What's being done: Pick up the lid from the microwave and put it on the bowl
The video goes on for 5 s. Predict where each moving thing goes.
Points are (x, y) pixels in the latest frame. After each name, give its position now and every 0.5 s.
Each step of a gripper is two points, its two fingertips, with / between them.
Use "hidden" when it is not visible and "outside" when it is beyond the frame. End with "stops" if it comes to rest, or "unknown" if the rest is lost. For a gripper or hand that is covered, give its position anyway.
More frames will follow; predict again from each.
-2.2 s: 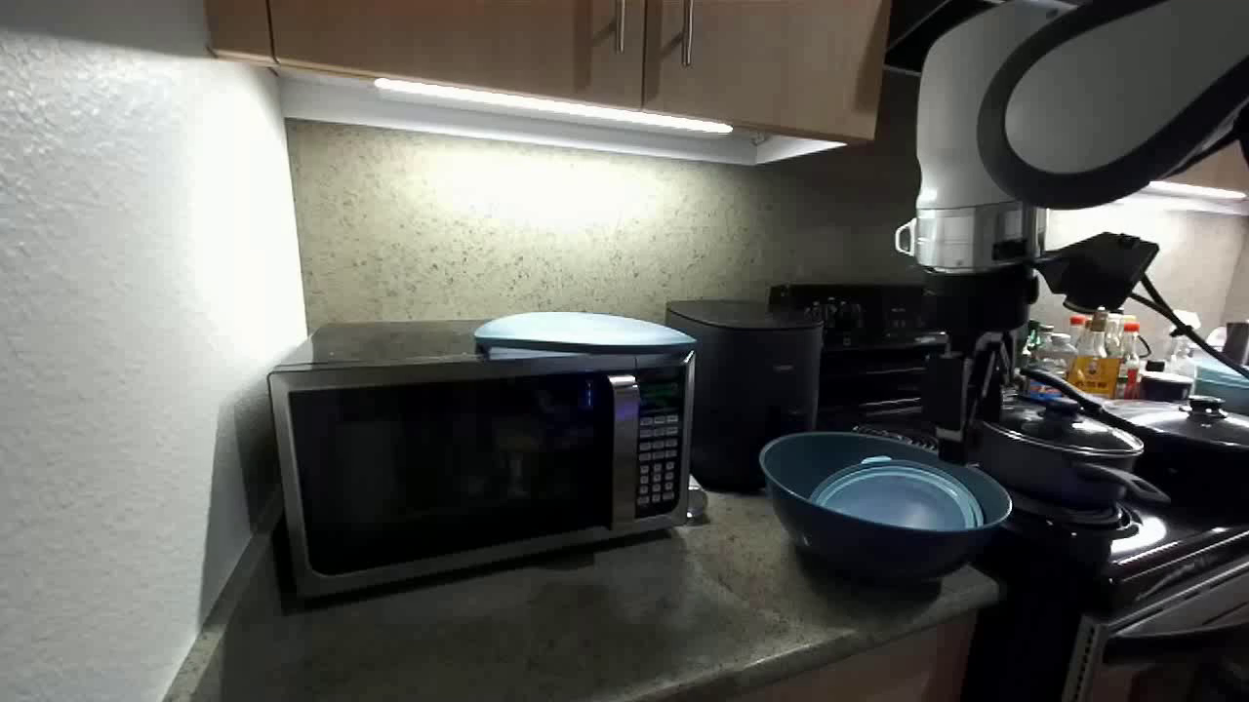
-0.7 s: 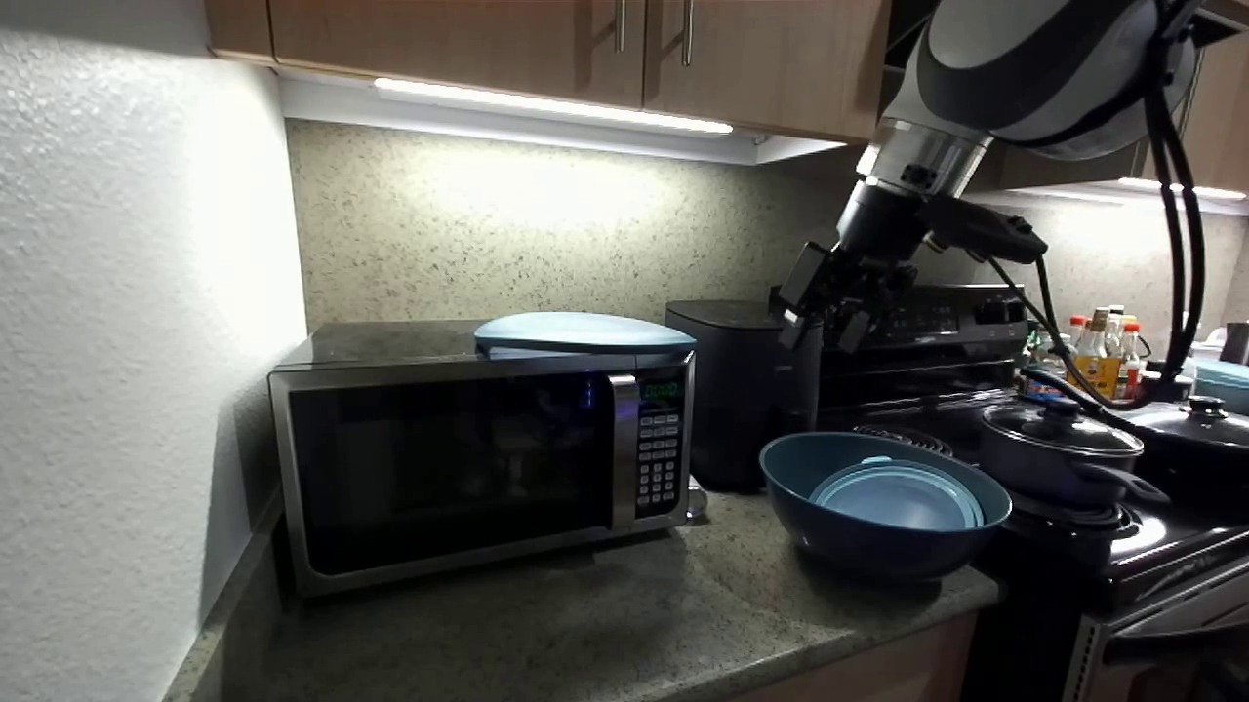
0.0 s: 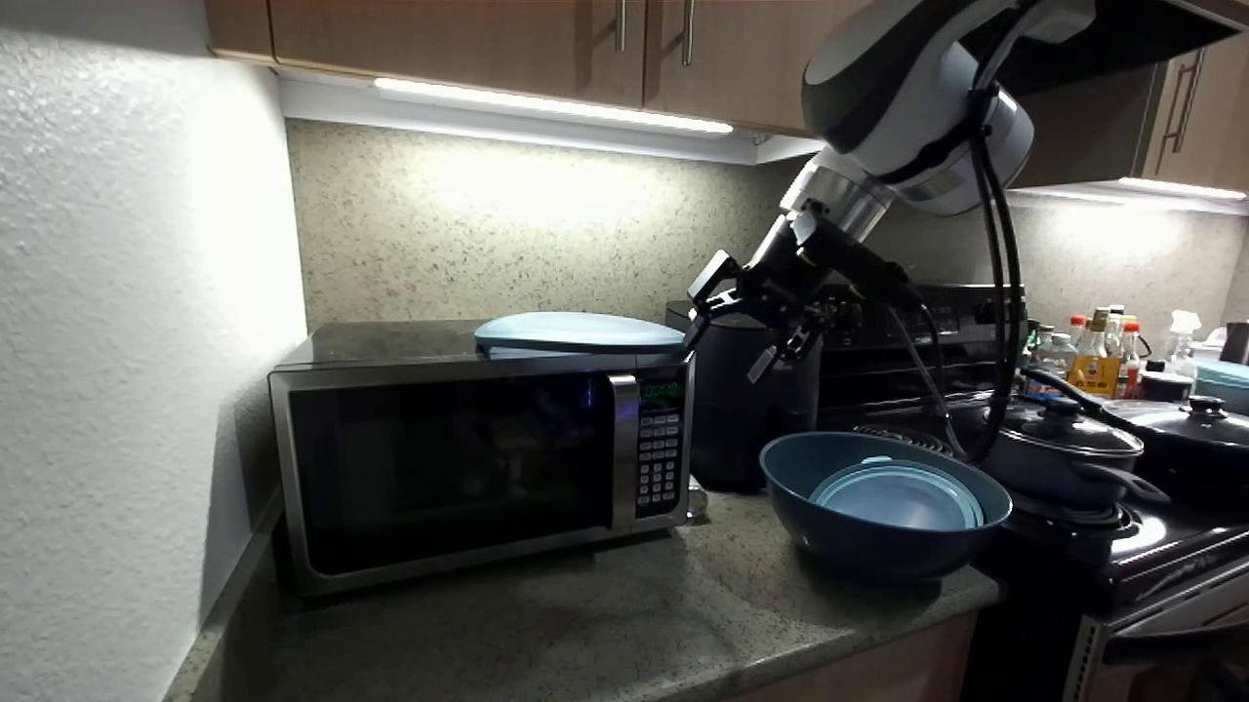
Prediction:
translucent lid with blue rim: (586, 333) (586, 333) (586, 333) (586, 333) (583, 332) (582, 331) (584, 331) (584, 331) (584, 333) (593, 335) (623, 335)
gripper: (750, 379)/(689, 348) (717, 379)/(658, 333) (690, 372)/(639, 320) (681, 372)/(644, 334) (670, 352)/(659, 339) (675, 347)/(663, 333) (688, 363)/(652, 320) (683, 363)/(641, 305) (666, 363)/(640, 325) (654, 342)/(646, 330) (683, 340)/(678, 334)

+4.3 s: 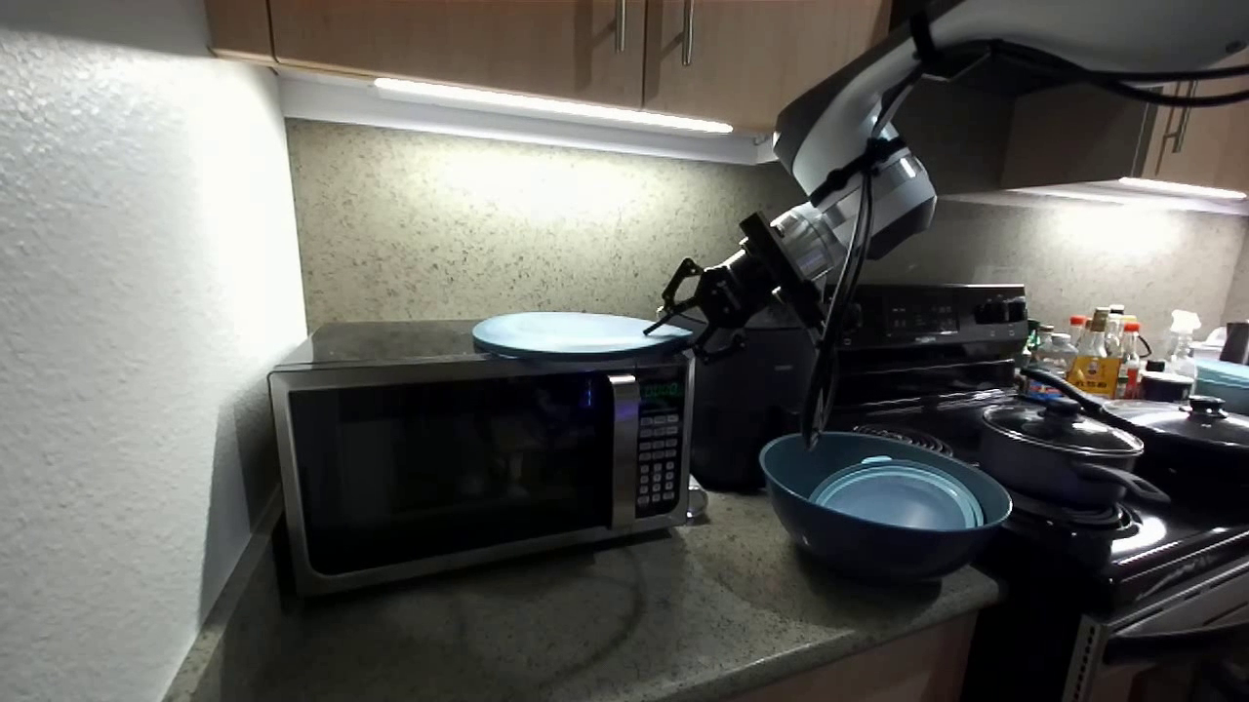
translucent lid with blue rim: (584, 335) (613, 335) (642, 335) (681, 334) (726, 331) (772, 328) (869, 387) (909, 404) (912, 348) (922, 345) (910, 360)
gripper: (660, 357)/(645, 335) (661, 338)/(656, 331) (732, 336)/(727, 330) (740, 331)/(735, 325) (811, 334)/(807, 327) (842, 329)/(838, 321) (925, 342)/(921, 335) (971, 352)/(967, 345) (978, 288)/(974, 281) (977, 285)/(973, 278) (985, 300)/(981, 293)

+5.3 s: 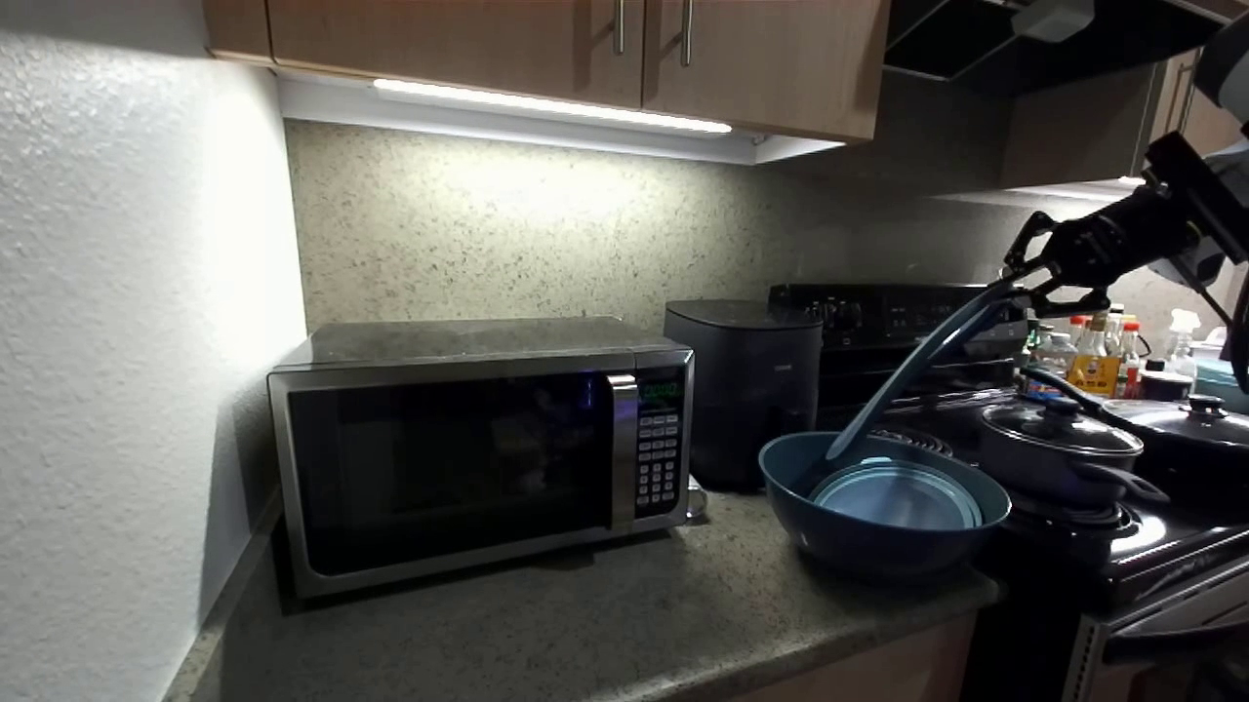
translucent lid with blue rim: (915, 365) (925, 418) (935, 437) (842, 364) (820, 350) (813, 366) (815, 371) (820, 389) (848, 414) (867, 420) (848, 442)
large blue bowl with nested bowls: (884, 505) (884, 505) (884, 505) (884, 505) (884, 505) (884, 505) (884, 505) (884, 505) (896, 510) (911, 514) (918, 516)
gripper: (986, 307)/(981, 300) (989, 350)/(984, 343) (1002, 379)/(997, 372) (908, 315)/(907, 307) (898, 312)/(896, 304) (897, 323)/(895, 315) (858, 369)/(857, 362) (856, 364)/(854, 357) (896, 391)/(892, 385) (920, 396)/(916, 390) (895, 415)/(879, 387)

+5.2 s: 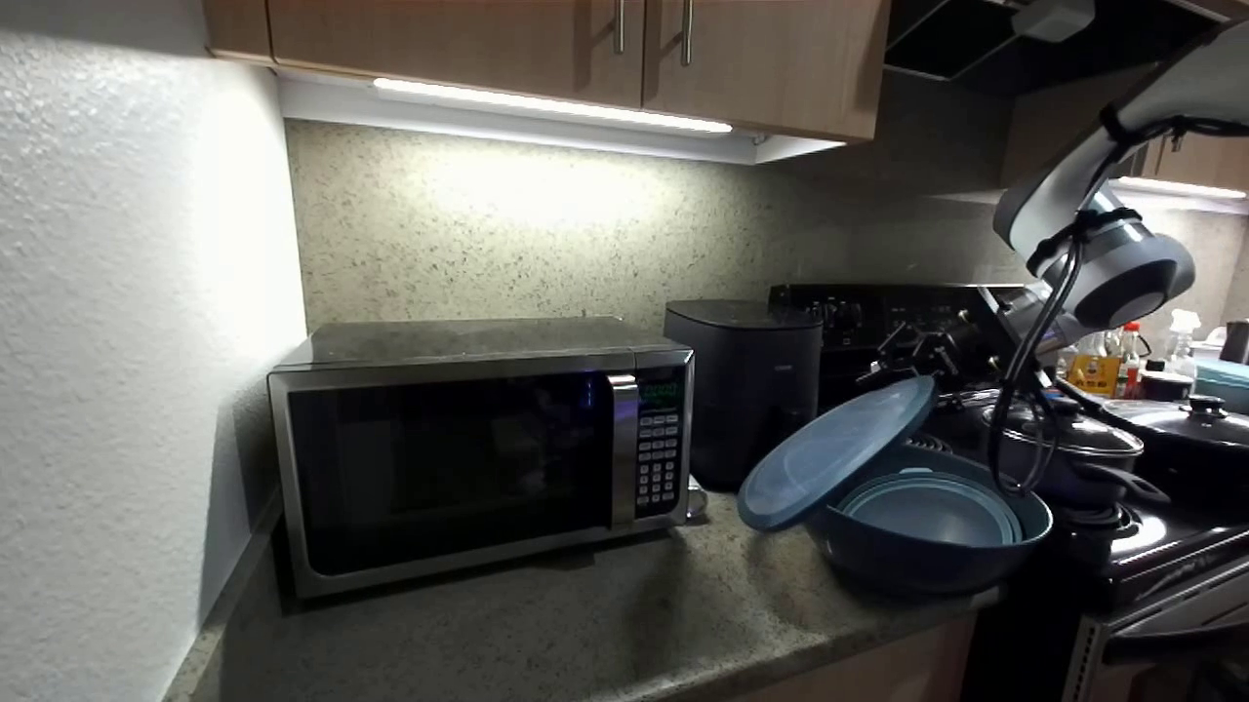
translucent lid with blue rim: (837, 454) (786, 506) (784, 511) (784, 511) (784, 511) (784, 511) (784, 511) (784, 511) (783, 511) (783, 503) (805, 492)
gripper: (871, 412)/(856, 385) (838, 368)/(838, 367) (843, 378)/(833, 355) (866, 397)/(841, 347) (893, 445)/(852, 389) (974, 522)/(904, 460) (938, 496)/(882, 434) (889, 483)/(862, 448) (869, 471)/(858, 457) (858, 445)/(852, 436) (867, 425)/(862, 417)

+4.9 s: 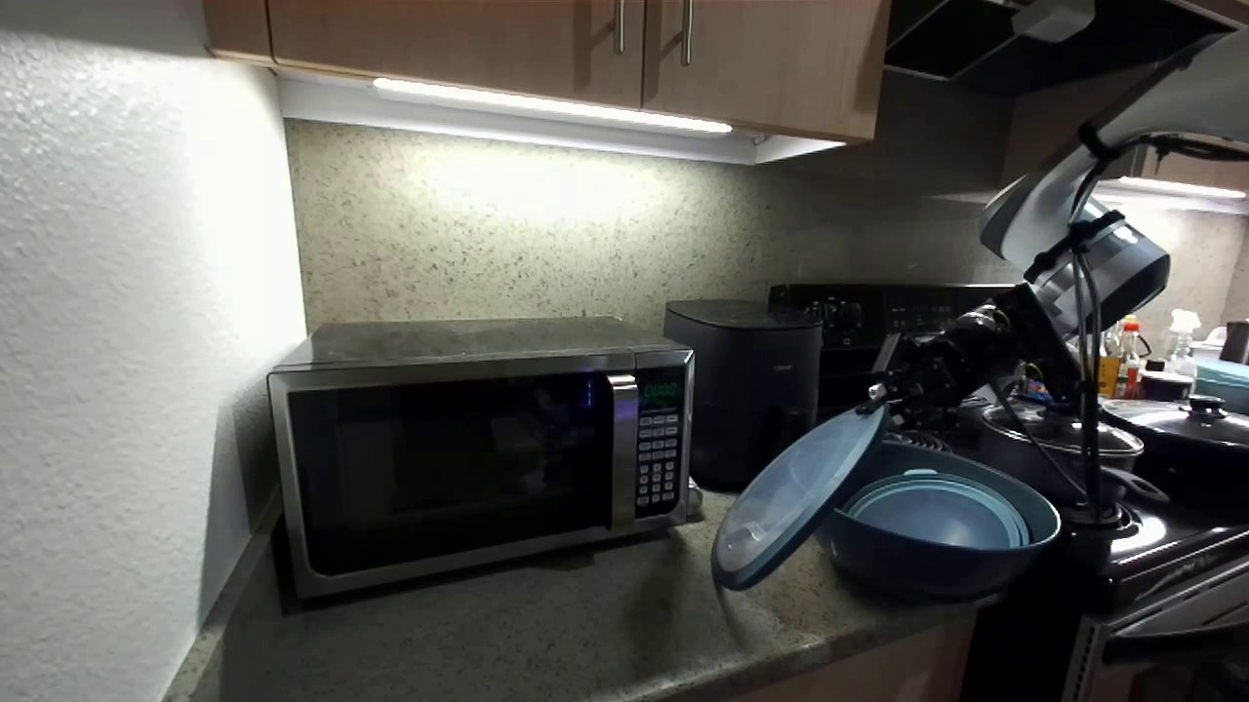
translucent lid with blue rim: (798, 495) (824, 483) (857, 446) (861, 453) (874, 437) (866, 450) (827, 480) (859, 462) (909, 441) (898, 455) (894, 464)
gripper: (866, 425)/(861, 417) (882, 412)/(878, 403) (938, 383)/(936, 374) (936, 395)/(934, 386) (958, 391)/(956, 383) (956, 410)/(953, 402) (916, 441)/(911, 433) (935, 406)/(932, 397) (999, 374)/(997, 365) (985, 402)/(982, 393) (986, 413)/(982, 405)

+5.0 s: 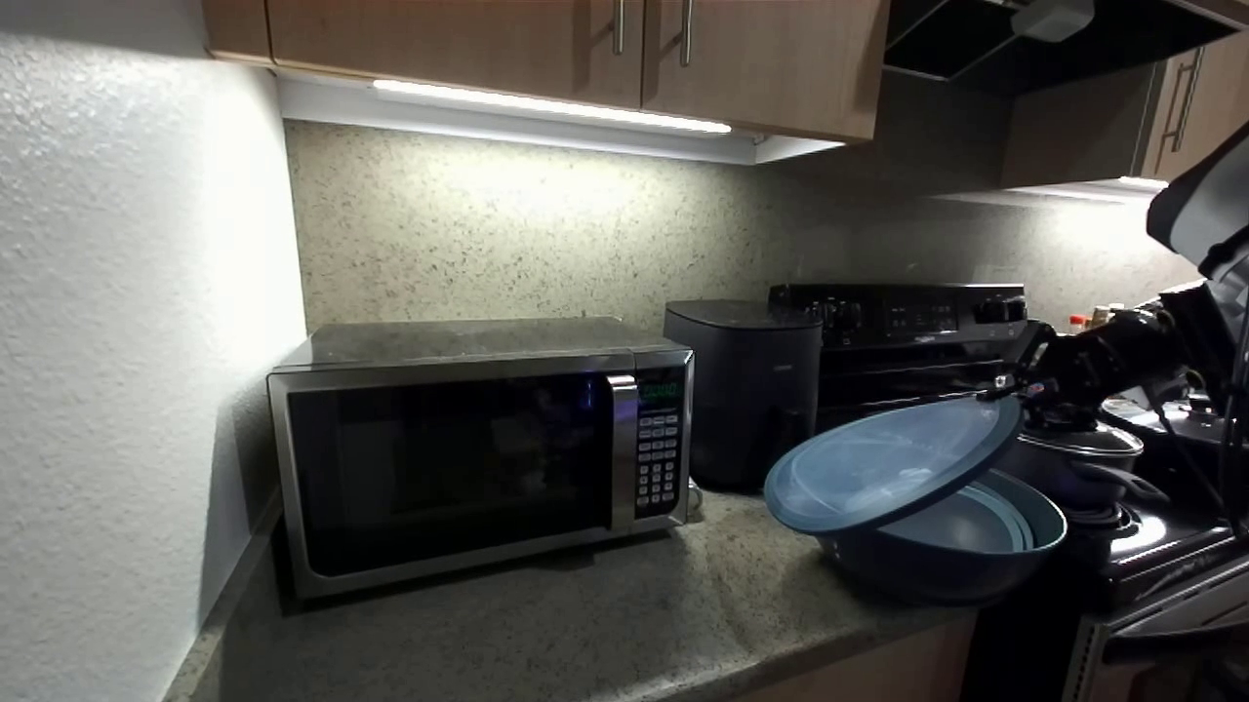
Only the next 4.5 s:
translucent lid with blue rim: (894, 464) (896, 464) (955, 484) (987, 489) (987, 488) (993, 494) (986, 498) (979, 498) (976, 490) (976, 503)
gripper: (986, 413)/(982, 405) (988, 415)/(984, 406) (1063, 427)/(1059, 417) (1089, 428)/(1085, 418) (1077, 428)/(1074, 419) (1072, 460)/(1067, 451) (1043, 468)/(1029, 444) (1057, 474)/(1021, 422) (1041, 416)/(1005, 355) (1047, 367)/(1019, 300)

